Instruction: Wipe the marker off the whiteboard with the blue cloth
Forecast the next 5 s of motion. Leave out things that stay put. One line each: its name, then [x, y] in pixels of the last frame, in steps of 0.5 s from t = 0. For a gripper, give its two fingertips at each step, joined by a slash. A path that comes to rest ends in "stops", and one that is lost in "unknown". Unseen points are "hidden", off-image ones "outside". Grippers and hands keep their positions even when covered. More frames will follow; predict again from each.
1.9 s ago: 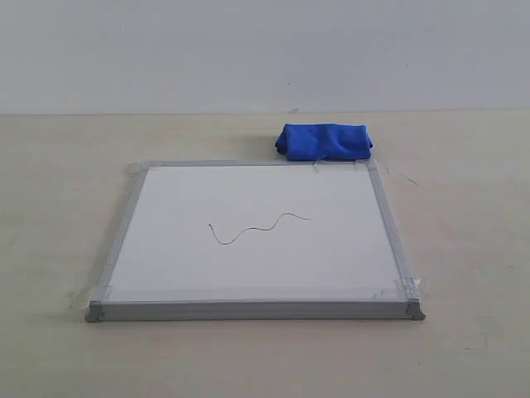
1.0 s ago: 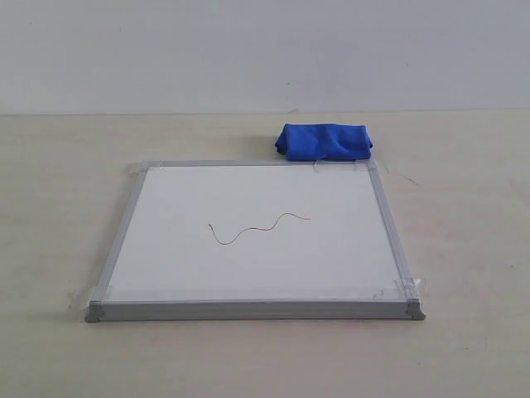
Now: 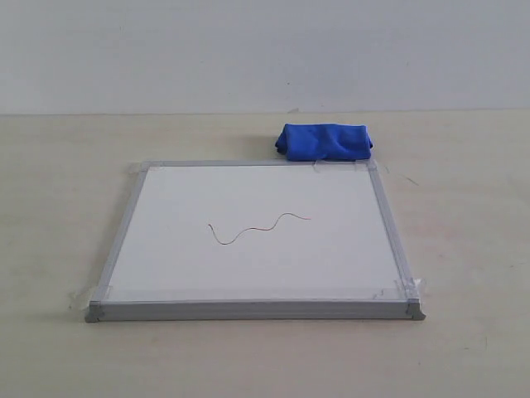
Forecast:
blue cloth: [324, 142] [324, 142] [324, 142] [324, 142] [324, 142] [324, 142] [324, 142] [324, 141] [329, 112] [320, 149] [312, 194]
robot's right gripper: outside outside [359, 67]/[359, 67] [296, 134]/[318, 103] [300, 139]/[322, 112] [304, 150]/[327, 125] [308, 155]/[332, 132] [319, 153]/[325, 148] [323, 85]/[324, 85] [336, 128]/[337, 127] [311, 198]/[313, 197]

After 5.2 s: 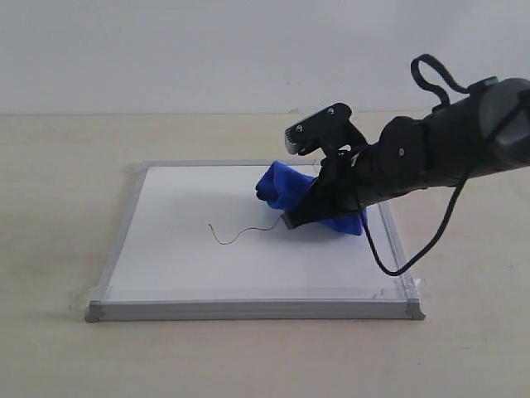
blue cloth: [312, 198] [311, 203] [310, 208] [309, 212] [307, 210] [289, 211] [264, 225] [327, 195] [273, 213] [238, 221] [215, 224]
robot's right gripper: [310, 200]/[312, 199] [302, 214]/[311, 209] [286, 204]/[322, 179] [288, 226]/[323, 201] [298, 210]/[303, 206] [291, 208]/[296, 205] [247, 235]/[252, 231] [317, 200]/[322, 198] [221, 246]/[226, 242] [277, 202]/[282, 200] [235, 218]/[240, 215]

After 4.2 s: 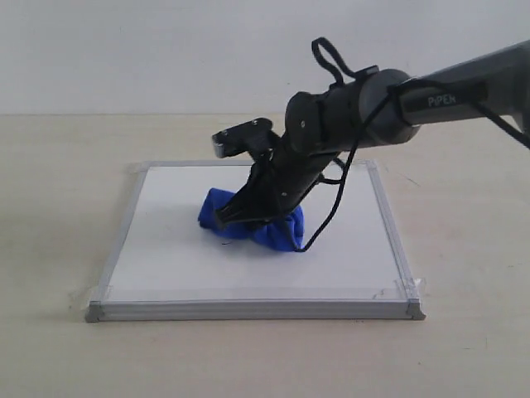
blue cloth: [252, 220] [229, 222] [206, 225] [183, 228] [185, 227] [202, 219] [263, 191] [218, 220] [235, 220] [298, 196] [351, 196]
robot's right gripper: [248, 225]/[253, 222] [236, 229]/[241, 226] [269, 195]/[274, 193] [177, 228]/[182, 225] [248, 195]/[254, 193] [172, 240]/[177, 236] [269, 193]/[274, 190] [167, 256]/[172, 252] [294, 200]/[299, 196] [255, 189]/[261, 187] [375, 189]/[382, 190]

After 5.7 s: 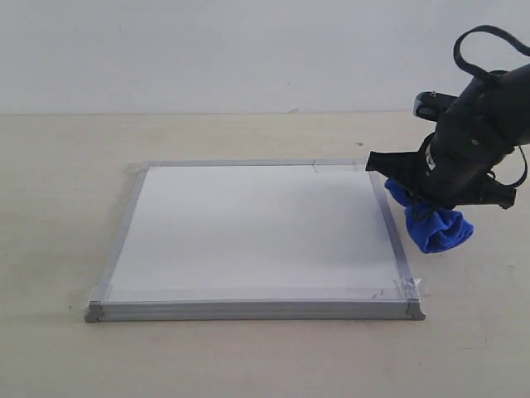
blue cloth: [427, 213] [427, 221] [427, 225] [426, 223] [423, 219] [422, 218] [423, 219] [422, 222] [420, 222] stops
robot's right gripper: [412, 199]/[419, 201] [412, 204]/[419, 206] [388, 205]/[423, 215] [374, 183]/[437, 197] [408, 186]/[444, 175] [397, 218]/[440, 198] [404, 216]/[420, 209] [403, 216]/[404, 216] [396, 213]/[405, 214] [398, 201]/[434, 203] [396, 117]/[396, 117]

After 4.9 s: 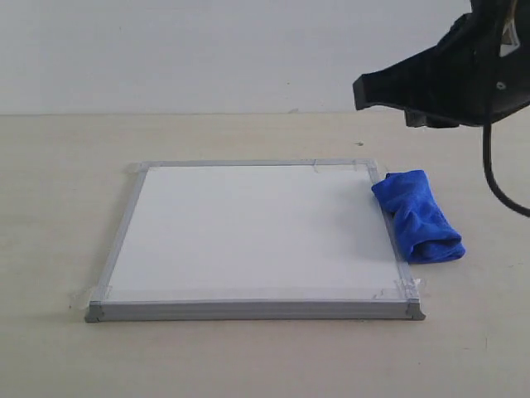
robot's right gripper: [412, 111]/[412, 111] [439, 128]/[439, 128] [425, 78]/[425, 78] outside outside outside outside outside outside stops

